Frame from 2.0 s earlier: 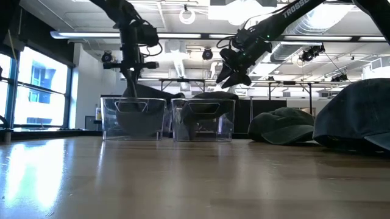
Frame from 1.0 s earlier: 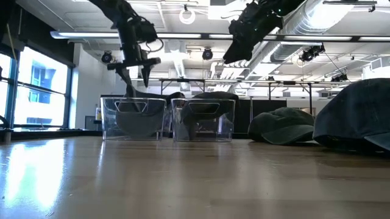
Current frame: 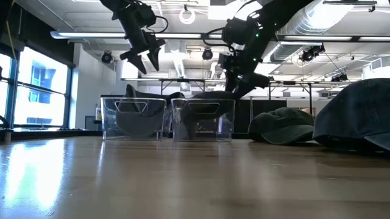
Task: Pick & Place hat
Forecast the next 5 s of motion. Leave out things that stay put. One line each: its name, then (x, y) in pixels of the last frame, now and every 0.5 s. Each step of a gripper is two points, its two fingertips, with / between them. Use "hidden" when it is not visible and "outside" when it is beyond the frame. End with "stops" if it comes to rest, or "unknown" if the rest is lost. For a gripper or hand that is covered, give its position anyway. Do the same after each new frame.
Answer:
dark green baseball cap: (210, 112) (206, 106) (213, 86) (204, 87) (204, 87) (203, 92) (204, 100) (206, 108) stops
robot's left gripper: (146, 73)/(158, 70) (148, 72)/(159, 69) (150, 72)/(162, 67) (189, 51)/(195, 44) (194, 63)/(201, 64) (190, 60)/(200, 62) (183, 69)/(193, 70) (187, 69)/(197, 68) (191, 57)/(199, 51) (196, 83)/(203, 80) (196, 80)/(206, 82)
robot's right gripper: (232, 102)/(225, 96) (221, 94)/(220, 94) (221, 73)/(221, 73) (217, 78)/(218, 78) (221, 78)/(221, 78) (223, 78)/(223, 78) (225, 81)/(226, 81) (228, 84)/(229, 85) (238, 81)/(243, 84) (230, 70)/(234, 74) (230, 69)/(234, 74)

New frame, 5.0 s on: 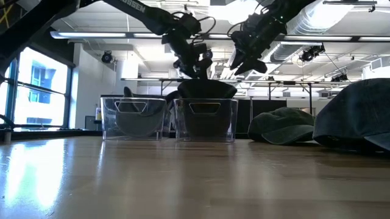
dark green baseball cap: (207, 106) (208, 106) (214, 112) (212, 110) (210, 108) (209, 103) (208, 99) (211, 105) (211, 107) stops
robot's left gripper: (196, 80)/(206, 82) (199, 74)/(208, 72) (195, 69)/(203, 66) (171, 67)/(178, 63) (157, 69)/(164, 64) (158, 68)/(164, 63) (167, 62)/(175, 55) (173, 57)/(180, 48) (176, 63)/(183, 53) (184, 72)/(193, 61) (186, 69)/(195, 59)
robot's right gripper: (230, 69)/(234, 74) (231, 72)/(235, 76) (233, 69)/(233, 73) (233, 72)/(222, 72) (223, 100)/(215, 91) (206, 86)/(205, 84) (226, 85)/(226, 86) (227, 87)/(228, 88) (225, 94)/(226, 95) (225, 91)/(230, 95) (223, 90)/(229, 94)

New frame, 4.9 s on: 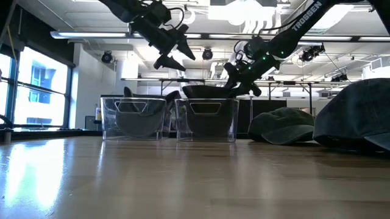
navy baseball cap: (364, 117) (364, 117) (364, 117) (364, 117) (364, 117) (367, 116) (348, 102) (296, 71) (250, 44) (228, 32) (233, 27)
robot's left gripper: (185, 69)/(195, 59) (186, 69)/(195, 58) (186, 70)/(194, 59) (187, 69)/(193, 58) (188, 69)/(194, 57) (195, 54)/(204, 40) (202, 41)/(213, 21) (185, 13)/outside (156, 14)/outside (196, 3)/outside outside
robot's right gripper: (223, 91)/(229, 95) (221, 87)/(227, 92) (223, 72)/(230, 80) (242, 51)/(248, 60) (340, 47)/(339, 68) (373, 90)/(364, 112) outside outside outside outside outside

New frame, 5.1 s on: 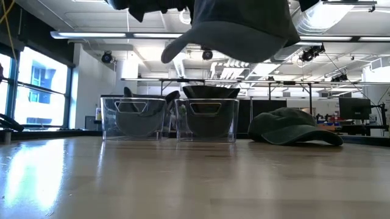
navy baseball cap: (235, 26) (223, 7) (231, 5) (234, 3) (241, 2) (238, 1) (233, 2) (234, 2) (238, 2) (242, 1) (245, 0)

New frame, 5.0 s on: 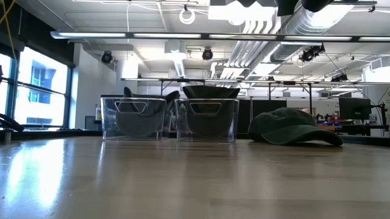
navy baseball cap: (245, 0) (247, 0) (249, 0) hidden hidden hidden hidden hidden (260, 20) (260, 46) (232, 47)
robot's left gripper: outside outside outside outside outside outside outside outside (190, 36)/(191, 29) (179, 13)/(177, 8) outside
robot's right gripper: outside outside outside outside outside outside outside outside outside (265, 13)/(265, 14) outside/(223, 0)

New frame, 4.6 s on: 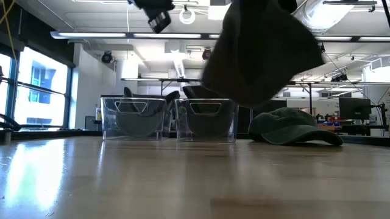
navy baseball cap: (260, 51) (226, 46) (191, 41) (182, 39) (180, 38) (153, 43) (144, 33) (148, 29) (148, 21) (150, 18) (150, 17)
robot's left gripper: (172, 7)/(171, 3) outside (192, 2)/outside (181, 5)/outside (183, 11)/(184, 10) (154, 27)/(154, 27) (152, 20)/(152, 19) (154, 17)/(154, 17) outside outside outside
robot's right gripper: (264, 12)/(265, 13) outside/(211, 0) outside outside outside (191, 17)/(197, 28) outside/(188, 9) (175, 24)/(189, 36) (201, 21)/(204, 24) outside/(198, 1) (172, 17)/(185, 30)

